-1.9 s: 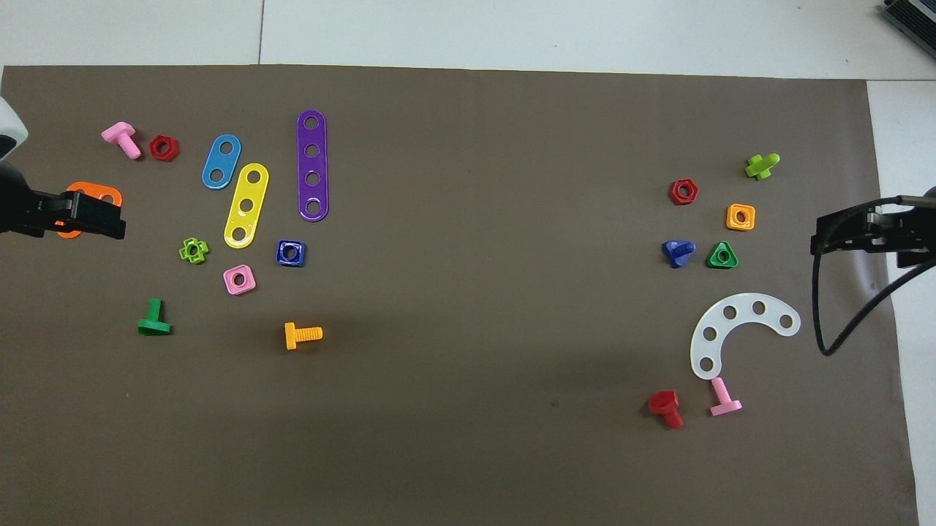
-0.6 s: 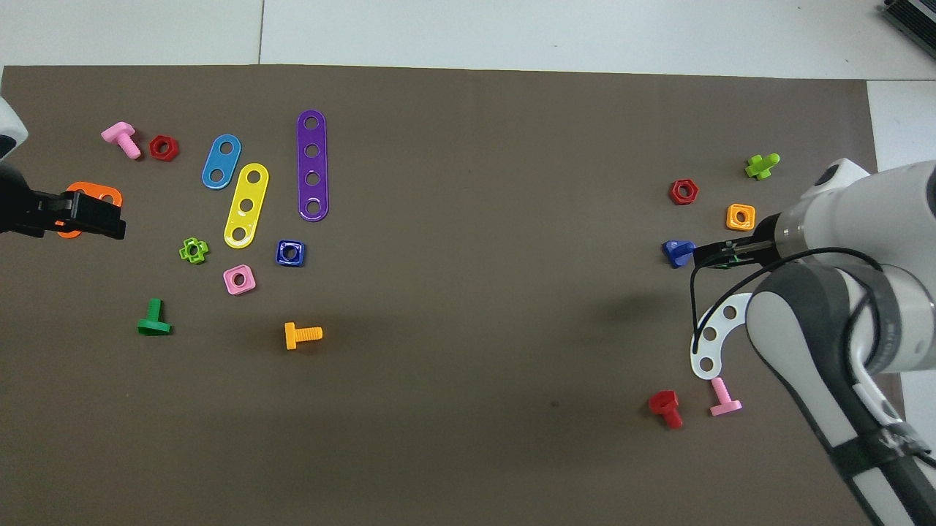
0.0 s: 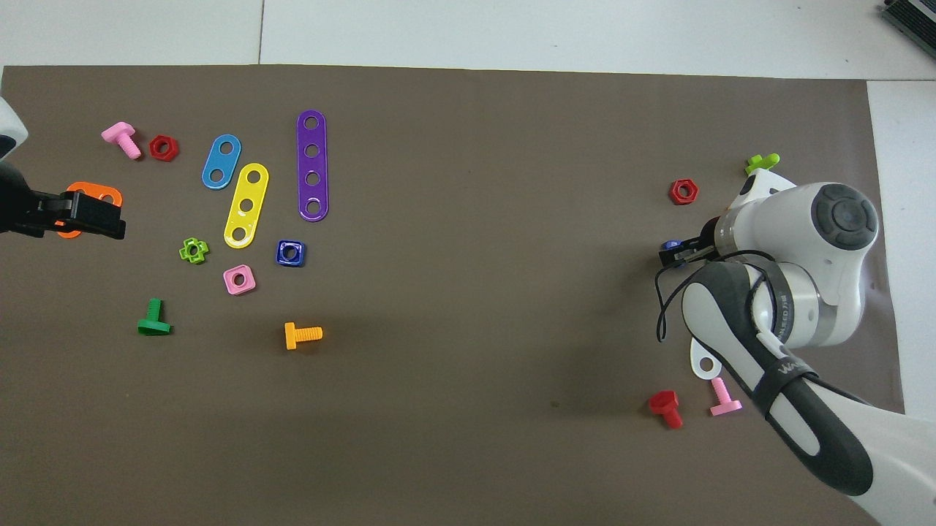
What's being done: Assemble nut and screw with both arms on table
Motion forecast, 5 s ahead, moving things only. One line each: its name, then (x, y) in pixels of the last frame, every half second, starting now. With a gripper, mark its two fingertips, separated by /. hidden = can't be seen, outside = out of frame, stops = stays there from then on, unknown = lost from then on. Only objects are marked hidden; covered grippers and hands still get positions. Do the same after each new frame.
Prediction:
blue screw: (677, 253) (677, 253) (677, 253) (676, 247) (641, 225) (537, 231) hidden hidden (456, 254) stops
robot's left gripper: (115, 228)/(38, 227) (115, 228)/(38, 227) (115, 228)/(38, 227) (115, 228)/(38, 227) (119, 228)/(42, 227) (116, 228)/(39, 227) (119, 225)/(42, 224) (208, 226)/(144, 224) (273, 232)/(221, 231) (312, 249)/(270, 246) (309, 252)/(275, 249)
robot's right gripper: (704, 242)/(666, 255) (696, 243)/(669, 254) (691, 245)/(673, 253) (685, 246)/(676, 250) (670, 215)/(659, 217) (541, 230)/(529, 231) (474, 248)/(463, 248) (464, 251)/(451, 251) (509, 231)/(461, 226) (663, 204)/(598, 189) (804, 240)/(730, 226)

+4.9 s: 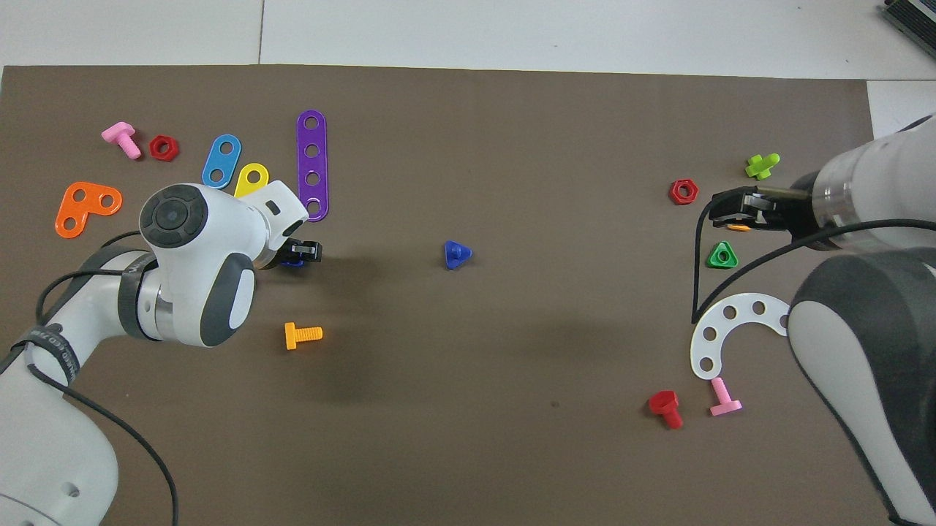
blue square nut: (291, 253) (291, 253) (294, 253) (294, 253) (294, 253) (294, 253) (294, 253) (311, 245) (380, 237) (443, 241) (458, 249)
robot's left gripper: (310, 251)/(275, 249) (306, 251)/(270, 249) (305, 244)/(266, 241) (306, 247)/(269, 245) (308, 250)/(271, 249) (308, 250)/(274, 250) (306, 250)/(280, 250) (312, 243)/(286, 243) (393, 235)/(366, 238) (455, 234)/(428, 238) (470, 244)/(443, 247)
robot's right gripper: (794, 234)/(721, 220) (888, 270)/(812, 257) (927, 251)/(845, 236) (913, 249)/(832, 237) (904, 258)/(823, 246) stops

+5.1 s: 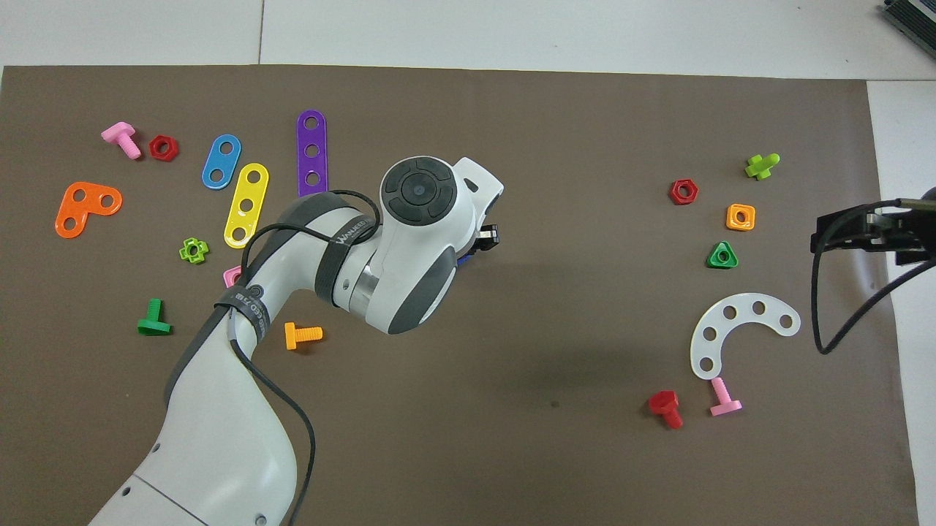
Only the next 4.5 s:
robot's left gripper: (469, 245)/(442, 248) (468, 252)/(441, 255) (470, 255)/(444, 258) (471, 254)/(442, 258) (475, 246)/(426, 253) (373, 186)/(320, 198) (233, 198)/(175, 206) (151, 222)/(85, 226) (126, 227)/(48, 230) (126, 227)/(47, 230)

